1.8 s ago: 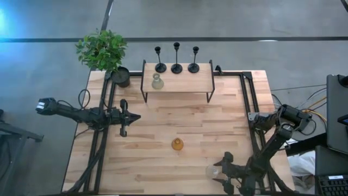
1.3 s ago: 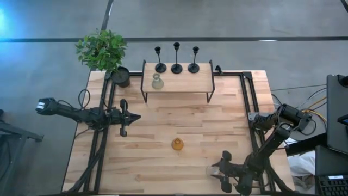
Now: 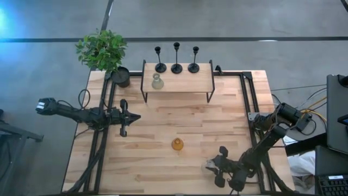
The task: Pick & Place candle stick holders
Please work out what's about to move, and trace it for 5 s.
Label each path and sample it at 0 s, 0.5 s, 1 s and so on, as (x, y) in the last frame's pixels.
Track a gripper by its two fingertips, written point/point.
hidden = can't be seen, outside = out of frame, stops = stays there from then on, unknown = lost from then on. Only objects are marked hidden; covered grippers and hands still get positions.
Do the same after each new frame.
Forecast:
clear glass candle holder: (208, 166) (205, 154) (202, 142) (194, 126) (187, 110) (179, 94) (178, 89) (178, 83) stops
robot's right gripper: (206, 167)/(206, 162) (201, 157)/(202, 153) (196, 141)/(198, 137) (193, 123)/(195, 120) (185, 106)/(187, 103) (176, 92)/(178, 89) (174, 80)/(177, 77) stops

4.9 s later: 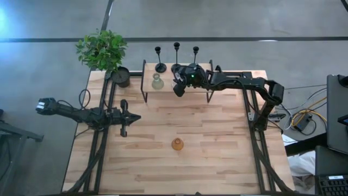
robot's right gripper: (174, 79)/(176, 76) (174, 80)/(176, 77) (173, 80)/(177, 76) (172, 81)/(178, 74) (173, 83)/(179, 74) (186, 86)/(193, 78) (203, 109)/(207, 99) (217, 144)/(219, 132) (212, 154)/(214, 143) (198, 153)/(200, 141) (186, 148)/(190, 138)

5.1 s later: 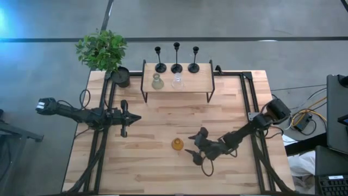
amber glass candle holder: (177, 144) (177, 144) (177, 144) (174, 147) (169, 150) (177, 145) (185, 131) (191, 111) (194, 92) (196, 81) (196, 79)
robot's right gripper: (185, 149)/(188, 138) (180, 149)/(183, 138) (176, 147)/(178, 136) (175, 147)/(176, 139) (166, 151)/(166, 147) (172, 145)/(173, 141) (183, 130)/(184, 127) (188, 107)/(190, 104) (192, 87)/(195, 85) (194, 77)/(197, 75) (192, 78)/(194, 75)

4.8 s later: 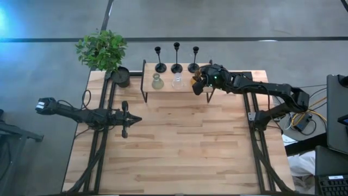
robot's right gripper: (193, 76)/(196, 74) (190, 78)/(193, 75) (192, 79)/(195, 76) (192, 79)/(195, 77) (192, 82)/(197, 77) (190, 83)/(197, 76) (190, 83)/(198, 75) (192, 81)/(200, 73) (201, 83)/(210, 77) (210, 95)/(216, 88) (210, 115)/(216, 105)

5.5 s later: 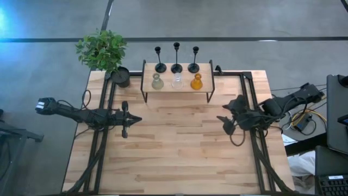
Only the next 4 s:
robot's right gripper: (217, 117)/(222, 108) (226, 118)/(227, 117) (229, 123)/(229, 123) (223, 124)/(223, 124) (222, 120)/(222, 120) stops

